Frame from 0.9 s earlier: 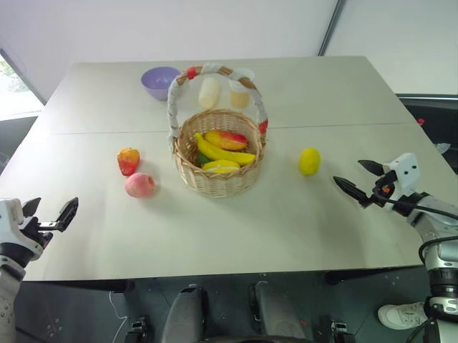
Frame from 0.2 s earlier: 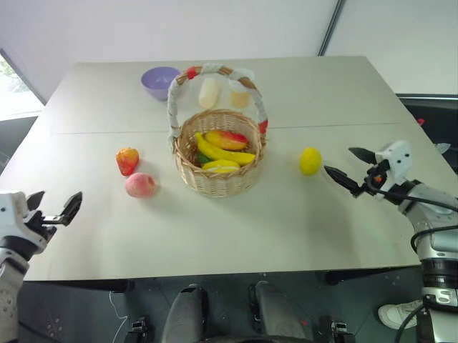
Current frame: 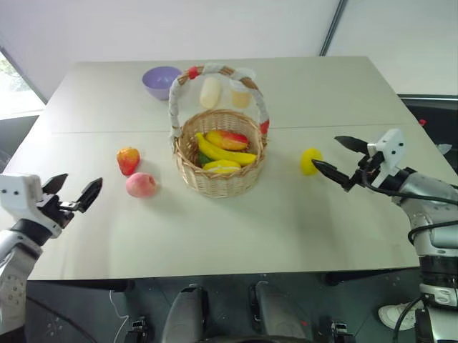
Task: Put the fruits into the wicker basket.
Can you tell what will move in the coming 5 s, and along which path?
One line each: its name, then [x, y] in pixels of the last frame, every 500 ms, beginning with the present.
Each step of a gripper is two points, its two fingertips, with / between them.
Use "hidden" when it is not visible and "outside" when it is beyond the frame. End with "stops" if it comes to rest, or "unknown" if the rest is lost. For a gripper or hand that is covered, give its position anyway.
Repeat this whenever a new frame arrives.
pink peach: [141, 185] [141, 185] [141, 185] [120, 166] [216, 139] [219, 144] [228, 146] stops
red-orange fruit: [128, 161] [128, 161] hidden [128, 161] [128, 161] [128, 161] [128, 161] [128, 161] [123, 144] [192, 138] [202, 153]
left gripper: [68, 174]/[102, 178] [125, 165]/[150, 180] [151, 169]/[168, 184] [132, 149]/[147, 160] [225, 122]/[240, 139] [134, 114]/[162, 128] [122, 152]/[138, 148] [119, 153]/[138, 155] [115, 134]/[139, 139] [188, 126]/[208, 139] [216, 119]/[237, 146]
right gripper: [334, 138]/[311, 160] [274, 161]/[264, 200] [248, 175]/[240, 217] [255, 165]/[246, 206] [263, 147]/[251, 186] [263, 146]/[251, 186] [240, 146]/[231, 189] [240, 149]/[230, 190] [241, 149]/[233, 191] [246, 147]/[237, 186] [288, 140]/[268, 168]

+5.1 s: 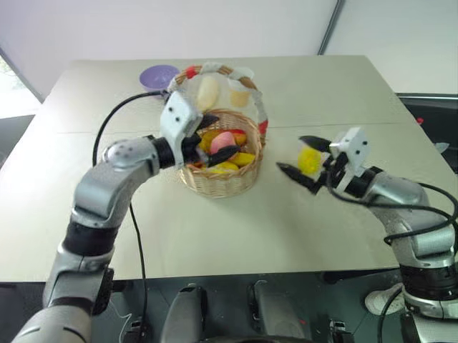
pink peach: [225, 146] [225, 146] [225, 146] [225, 146] [223, 146] [232, 143] [230, 145] [239, 140] [273, 113] [355, 119] [356, 121]
red-orange fruit: [200, 156] [202, 159] [200, 159] [200, 159] [198, 159] [199, 157] [198, 157] [200, 157] hidden [319, 111] [319, 112]
yellow lemon: [310, 161] [310, 161] [312, 159] [305, 150] [253, 147] [222, 153] [204, 157] [212, 150] [250, 114] [332, 109] [333, 111]
wicker basket with handle: [218, 143] [218, 143] [218, 143] [218, 143] [218, 143] [218, 143] [218, 143] [228, 137] [275, 108] [343, 107] [343, 109]
left gripper: [219, 118]/[240, 148] [215, 149]/[233, 183] [211, 150]/[229, 182] [202, 148]/[222, 179] [166, 146]/[189, 172] [162, 144]/[187, 170] [166, 141]/[191, 167] [172, 142]/[195, 167] [178, 143]/[201, 168] [187, 141]/[209, 166] [170, 149]/[192, 169]
right gripper: [298, 138]/[276, 164] [319, 149]/[296, 154] [318, 148]/[295, 158] [311, 141]/[290, 152] [256, 132]/[237, 160] [231, 116]/[213, 149] [266, 121]/[245, 149] [277, 115]/[259, 124] [318, 101]/[311, 104] [389, 106]/[380, 109] [422, 109]/[384, 116]

